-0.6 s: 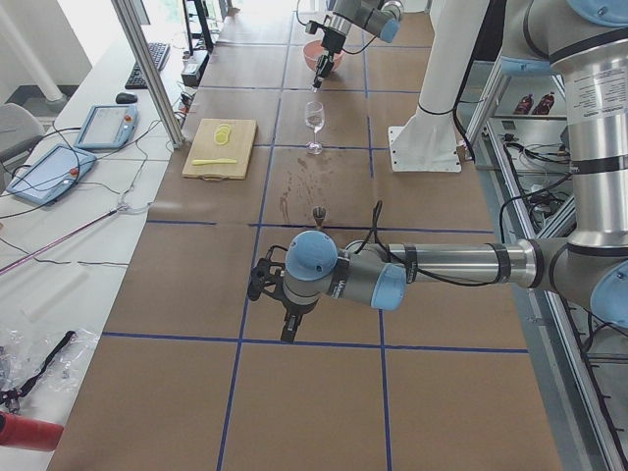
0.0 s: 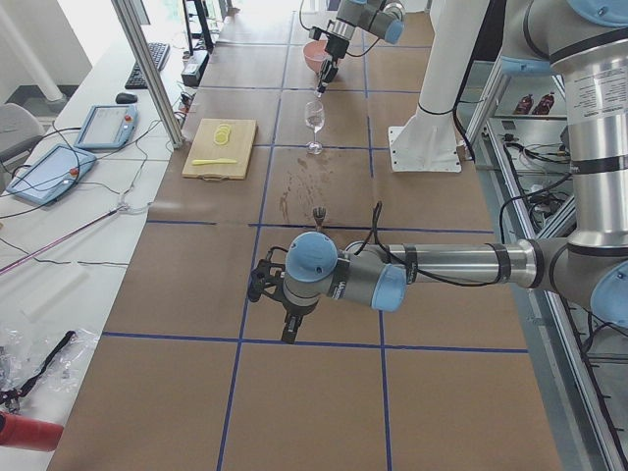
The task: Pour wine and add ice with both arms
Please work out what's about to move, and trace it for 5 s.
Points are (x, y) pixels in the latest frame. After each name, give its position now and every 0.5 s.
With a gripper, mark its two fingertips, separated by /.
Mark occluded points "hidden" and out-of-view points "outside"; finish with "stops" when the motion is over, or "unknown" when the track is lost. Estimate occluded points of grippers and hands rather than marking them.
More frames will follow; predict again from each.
ice cube: (319, 94) (317, 108) (315, 123) stops
robot's left gripper: (290, 334)/(300, 300) (291, 336)/(301, 301) (291, 337)/(301, 302) (291, 337)/(301, 302) (290, 338)/(301, 303) (296, 346)/(305, 311) (303, 347)/(313, 313) (301, 343)/(312, 309) (295, 336)/(307, 302) stops
robot's right gripper: (320, 93)/(318, 92) (320, 94)/(319, 93) (322, 94)/(318, 91) (323, 92)/(318, 86) (307, 75)/(304, 66) (294, 53)/(288, 42) (296, 31)/(289, 22) (315, 17)/(312, 8) (324, 14)/(322, 4) stops

